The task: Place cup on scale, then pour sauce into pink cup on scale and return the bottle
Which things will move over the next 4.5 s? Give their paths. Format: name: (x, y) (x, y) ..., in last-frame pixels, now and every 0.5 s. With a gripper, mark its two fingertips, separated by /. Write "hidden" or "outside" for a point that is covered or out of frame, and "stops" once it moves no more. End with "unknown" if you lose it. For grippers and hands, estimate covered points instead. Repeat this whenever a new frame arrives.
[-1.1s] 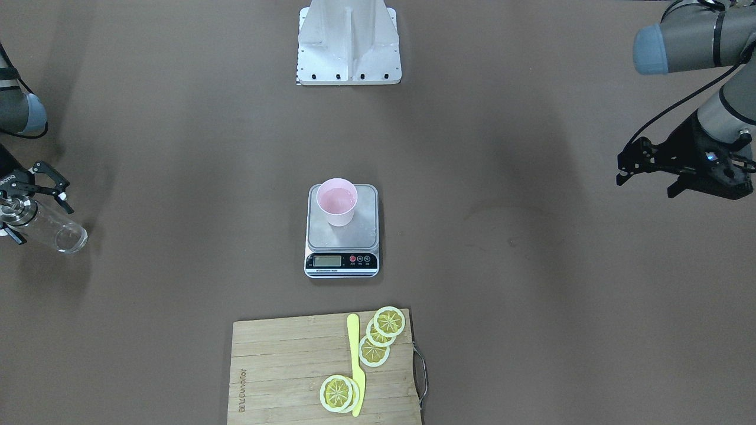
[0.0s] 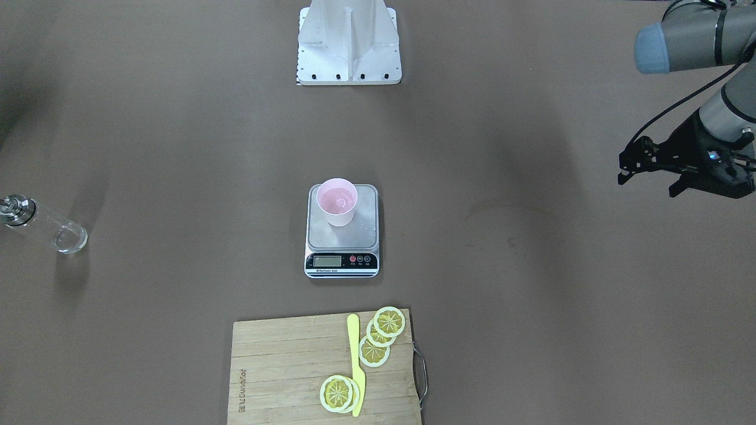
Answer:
robot's left gripper: (670, 195)/(622, 183) (672, 194)/(624, 183) (673, 194)/(625, 183) (676, 193)/(628, 183) (680, 191)/(632, 182) (687, 191)/(639, 182) (741, 183)/(692, 182) outside outside outside

